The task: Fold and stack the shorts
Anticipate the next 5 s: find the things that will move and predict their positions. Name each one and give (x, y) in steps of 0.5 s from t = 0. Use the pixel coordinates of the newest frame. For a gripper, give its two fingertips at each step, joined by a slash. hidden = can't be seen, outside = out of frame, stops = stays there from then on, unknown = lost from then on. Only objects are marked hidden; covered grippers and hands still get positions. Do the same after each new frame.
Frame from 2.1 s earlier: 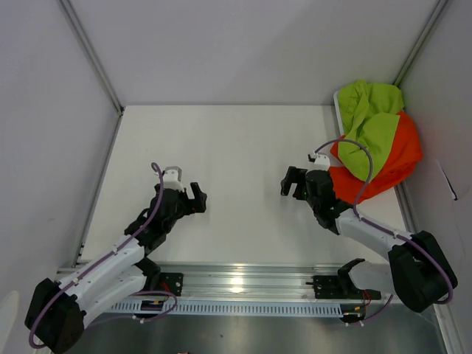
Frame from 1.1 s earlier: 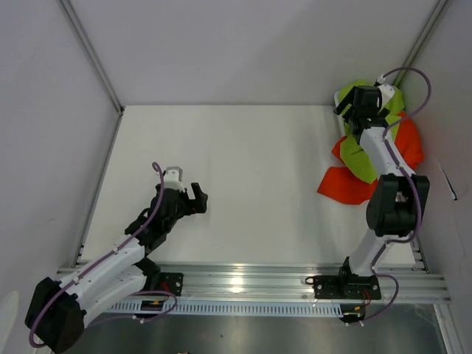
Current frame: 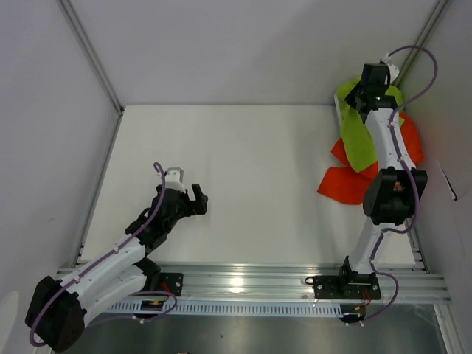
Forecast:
lime green shorts: (367, 118) (308, 124) (279, 168) (279, 191) (279, 204) (280, 203) (281, 201) (281, 200) (280, 198) (277, 184) (254, 160)
robot's left gripper: (183, 197)/(206, 197) (182, 197)/(205, 197) (170, 193)/(194, 189) (174, 198)/(198, 195) (179, 198)/(202, 197) (180, 198)/(204, 197) (182, 198)/(205, 199) (188, 201)/(205, 202) (192, 200)/(204, 201) (200, 182)/(200, 182) (177, 127)/(177, 127)
robot's right gripper: (352, 99)/(352, 99) (320, 54)/(320, 54) (291, 126)/(308, 132) (274, 177)/(295, 174) (279, 207)/(297, 202) (289, 206)/(305, 205) (290, 193)/(292, 193) (286, 185)/(286, 185) (287, 183)/(287, 183) (283, 154)/(283, 154) (301, 115)/(301, 115)

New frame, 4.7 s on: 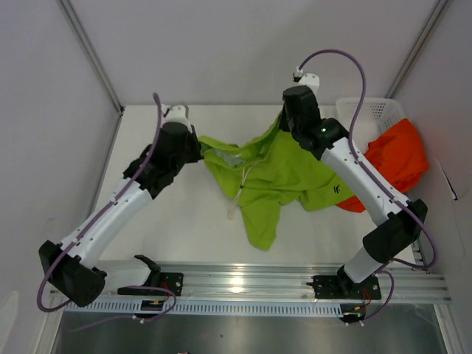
lime green shorts: (277, 176) (236, 148) (236, 193) (244, 214) (246, 185) (253, 178) (254, 178) (254, 178) (256, 180) (262, 188) (265, 192)
robot's left gripper: (199, 146)/(199, 146) (156, 135)/(156, 135) (146, 114)/(146, 114) (192, 160)/(192, 160) (181, 111)/(202, 102) (171, 139)/(193, 129) (150, 153)/(168, 138) (138, 161)/(153, 144) (140, 162)/(154, 144) (175, 167)/(192, 154) (183, 163)/(198, 153)
robot's right gripper: (286, 118)/(286, 118) (319, 131)/(319, 131) (313, 110)/(313, 110) (291, 155)/(291, 155) (278, 97)/(296, 107) (250, 149)/(269, 151) (191, 207)/(204, 201) (169, 232)/(181, 224) (182, 232)/(182, 232) (223, 265)/(223, 265) (215, 271)/(215, 271)

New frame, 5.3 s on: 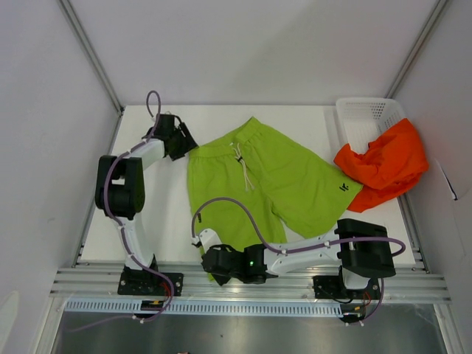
lime green shorts: (265, 192) (265, 192) (240, 201) (232, 199) (240, 187) (254, 178) (263, 167) (251, 170) (233, 178) (219, 188) (230, 176)
robot's left gripper: (185, 155)/(198, 147) (192, 154)/(192, 154) (165, 162)/(165, 162) (152, 164)/(152, 164) (160, 133)/(160, 133) (179, 120)/(179, 120) (188, 112)/(188, 112) (174, 119)/(174, 119) (141, 152)/(141, 152) (129, 153)/(129, 153) (153, 125)/(153, 125)
robot's right gripper: (212, 272)/(212, 272) (211, 272)/(211, 272) (189, 287)/(189, 287) (211, 243)/(211, 243) (264, 194)/(264, 194) (308, 172)/(308, 172) (317, 153)/(317, 153) (284, 164)/(284, 164) (230, 233)/(230, 233) (253, 186)/(253, 186) (291, 154)/(291, 154)

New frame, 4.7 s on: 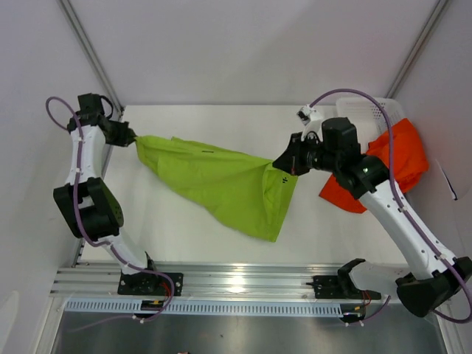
lime green shorts: (225, 181) (236, 170) (249, 172) (257, 173) (257, 173) (259, 178) (267, 190) (271, 197) (273, 199) (272, 199) (248, 193)
robot's left gripper: (136, 138)/(136, 138) (165, 118)/(165, 118) (185, 122)/(188, 102) (173, 111)/(182, 91) (175, 134)/(189, 117) (169, 145)/(185, 128) (175, 143)/(194, 130) (193, 155)/(212, 148) (207, 161)/(219, 158) (200, 170)/(201, 170) (147, 178)/(159, 172)
robot's right gripper: (274, 163)/(274, 163) (293, 157)/(293, 157) (316, 165)/(316, 165) (311, 161)/(328, 173) (271, 186)/(286, 188) (244, 198)/(255, 196) (263, 227)/(273, 224) (270, 210)/(282, 209) (272, 208)/(284, 206) (271, 204)/(282, 203) (254, 199)/(264, 197)

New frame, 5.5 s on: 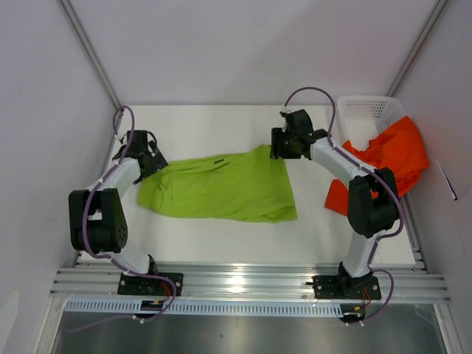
lime green shorts: (226, 188) (226, 188) (230, 186) (235, 183) (240, 181) (244, 180) (245, 180) (245, 180) (245, 180) (247, 182) (248, 183)
robot's left gripper: (142, 178)/(161, 167) (140, 171)/(158, 159) (142, 173)/(155, 162) (147, 171)/(155, 163) (150, 162)/(153, 160) (156, 160)/(159, 158) (158, 156)/(162, 154) (173, 158)/(177, 156) (173, 160)/(177, 158) (171, 160)/(175, 159) (166, 159)/(174, 155)
robot's right gripper: (271, 157)/(283, 157) (264, 153)/(275, 152) (279, 153)/(279, 153) (283, 143)/(283, 143) (290, 151)/(290, 151) (290, 148)/(300, 152) (301, 160)/(313, 166) (302, 190)/(312, 195) (304, 199)/(304, 199) (313, 211)/(313, 211) (311, 198)/(323, 203)

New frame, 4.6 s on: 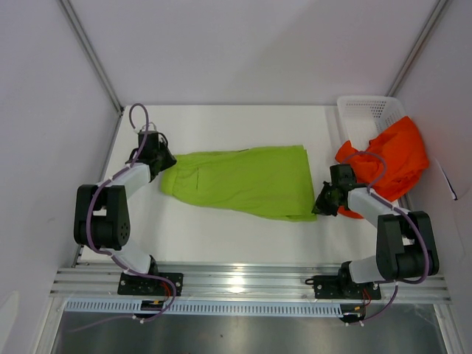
lime green shorts: (247, 183) (248, 183) (249, 184) (250, 183) (262, 184) (276, 185) (286, 185) (286, 186) (285, 186) (284, 189) (279, 197)
robot's left gripper: (171, 161)/(174, 159) (163, 157)/(172, 152) (155, 173)/(167, 163) (150, 176)/(164, 162) (164, 185)/(180, 173) (187, 197)/(203, 187) (201, 191)/(215, 181) (202, 197)/(212, 182) (206, 188)/(211, 178) (206, 181)/(209, 179) (210, 174)/(211, 174)
robot's right gripper: (314, 211)/(314, 211) (298, 187)/(310, 191) (213, 181)/(219, 181) (192, 189)/(195, 192) (220, 192)/(225, 196) (226, 190)/(231, 194) (226, 191)/(231, 194) (226, 192)/(231, 195) (226, 192)/(231, 195) (224, 193)/(229, 196) (219, 195)/(224, 197)

